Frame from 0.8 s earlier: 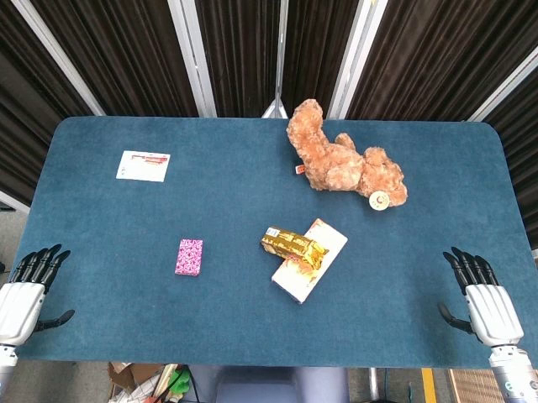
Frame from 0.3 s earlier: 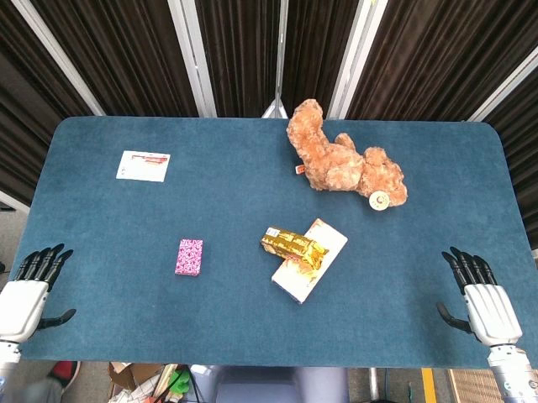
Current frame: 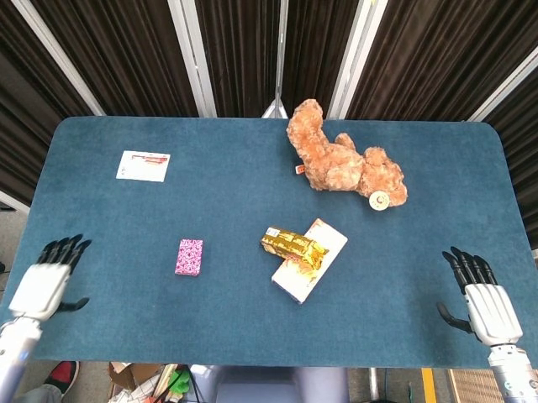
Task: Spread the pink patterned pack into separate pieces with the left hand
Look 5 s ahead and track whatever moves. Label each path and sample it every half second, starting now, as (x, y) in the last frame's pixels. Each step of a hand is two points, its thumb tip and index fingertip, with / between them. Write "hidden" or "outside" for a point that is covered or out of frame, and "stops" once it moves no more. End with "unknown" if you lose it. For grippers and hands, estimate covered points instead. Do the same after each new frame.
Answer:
pink patterned cards: (189, 257) (189, 257) (189, 257) (189, 257) (189, 257) (184, 254) (179, 251) (182, 253) (170, 252) (139, 255) (132, 260)
pink patterned cards: (189, 257) (189, 257) (189, 257) (189, 257) (189, 257) (184, 254) (179, 251) (182, 253) (180, 253) stops
pink patterned cards: (189, 257) (189, 257) (189, 257) (189, 257) (189, 257) (184, 254) (179, 251) (182, 253) (170, 252) (139, 255) (132, 260)
left robot hand: (88, 299)/(91, 241) (130, 275)/(139, 222) (169, 272)/(178, 221) (177, 278)/(188, 228) (184, 278)/(196, 238) (178, 275)/(191, 233) (173, 273)/(186, 230) (176, 275)/(189, 233) (163, 274)/(175, 232) (135, 277)/(144, 236) (125, 283)/(132, 241)

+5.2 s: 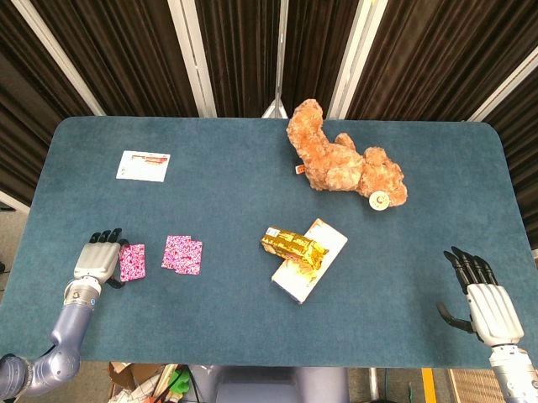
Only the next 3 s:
pink patterned cards: (132, 262) (134, 261) (134, 260) (134, 260) (140, 259) (159, 271) (166, 292)
left robot hand: (123, 285)/(129, 243) (124, 284)/(130, 241) (124, 282)/(129, 234) (130, 283)/(135, 238) (134, 280)/(140, 239) (151, 293)/(162, 251) (156, 314)/(173, 271)

